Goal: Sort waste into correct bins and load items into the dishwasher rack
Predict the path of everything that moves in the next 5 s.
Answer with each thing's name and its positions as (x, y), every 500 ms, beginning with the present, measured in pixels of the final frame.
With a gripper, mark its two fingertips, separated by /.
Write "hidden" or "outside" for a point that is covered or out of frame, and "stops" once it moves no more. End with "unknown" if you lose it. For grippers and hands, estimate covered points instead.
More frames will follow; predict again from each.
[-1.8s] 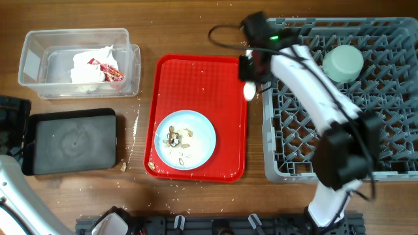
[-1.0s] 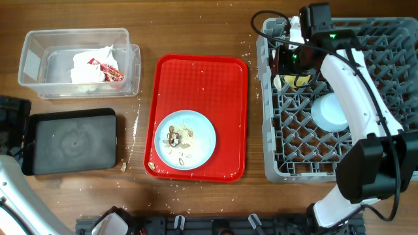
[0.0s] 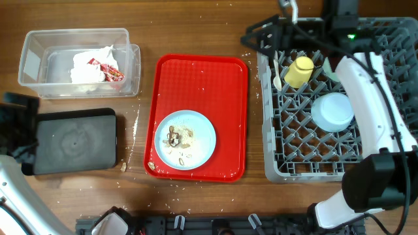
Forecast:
light blue plate: (185, 140) (185, 140) (185, 140) (182, 138) (169, 132) (156, 126) (120, 122) (72, 123) (66, 126) stops
rice and food scraps: (179, 139) (180, 141) (181, 142) (179, 143) (161, 138) (144, 134) (107, 135) (69, 144) (71, 147) stops
robot's left gripper: (29, 140)/(35, 101) (150, 112)/(177, 95) (209, 127)/(225, 123) (210, 135)/(216, 134) (206, 132)/(206, 132) (199, 122)/(199, 122) (146, 97)/(146, 97) (78, 94)/(78, 94) (55, 92)/(55, 92) (49, 91)/(49, 90) (37, 100)/(37, 100)
robot's right gripper: (240, 41)/(245, 31) (267, 9)/(265, 5) outside stops

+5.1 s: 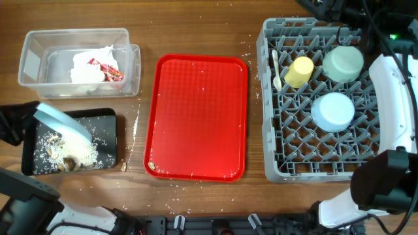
light blue plate: (63, 123) (66, 126) (107, 118) (172, 113) (183, 119) (189, 123) stops
robot's left gripper: (39, 103)/(39, 103) (41, 108)/(41, 108) (98, 95)/(98, 95) (194, 98)/(194, 98) (208, 115)/(223, 111) (103, 102)/(122, 81) (40, 144)/(59, 109) (31, 148)/(51, 112) stops
robot's right gripper: outside outside outside outside outside (250, 18)/(262, 34) (226, 55)/(258, 57) (224, 85)/(243, 78) (212, 98)/(227, 90) (205, 108)/(215, 102) (210, 109)/(212, 108)

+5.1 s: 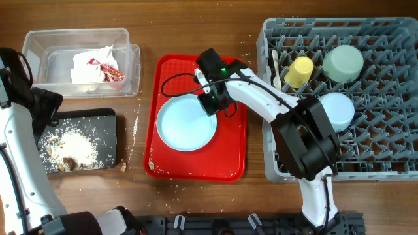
light blue plate: (187, 123) (211, 97) (295, 38) (349, 42) (327, 72) (306, 101) (297, 113) (300, 113) (300, 113) (296, 114) (293, 114)
robot's right gripper: (211, 108)/(211, 108) (228, 82)/(228, 82) (349, 44)/(349, 44) (387, 52)/(388, 52) (364, 85)/(365, 86) (343, 108)/(343, 108) (321, 115)/(325, 116) (318, 87)/(332, 91) (353, 86)/(353, 86) (317, 100)/(317, 100) (327, 89)/(347, 93)

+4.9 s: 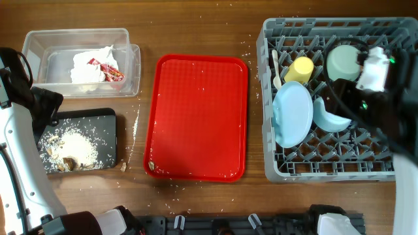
robot's right gripper: (323, 91)/(339, 95) (348, 26)/(390, 25) (372, 36)/outside (331, 106)/(375, 110) (328, 114)/(372, 119) (335, 127)/(385, 126) (340, 132)/(394, 128) (346, 134)/(402, 130) stops

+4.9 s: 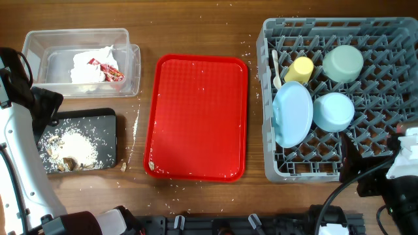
robot's right gripper: (344, 135)/(400, 129) (344, 133)/(401, 125) (342, 134)/(400, 124) (341, 138)/(398, 129) (352, 175)/(412, 174) (372, 204)/outside (366, 196)/outside (338, 127)/(387, 125) (322, 115)/(367, 111) (309, 114)/(349, 111) (301, 119)/(337, 117)

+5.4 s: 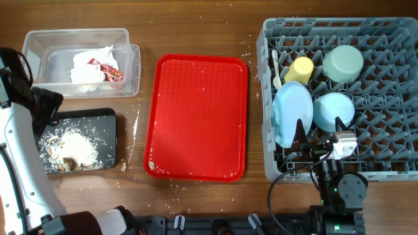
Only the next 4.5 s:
robot's left gripper: (32, 147)/(51, 111) (35, 152)/(55, 116) (43, 109)/(70, 79) (52, 106)/(88, 88) (79, 127)/(115, 117) (97, 121)/(132, 117) (108, 125)/(141, 123) stops

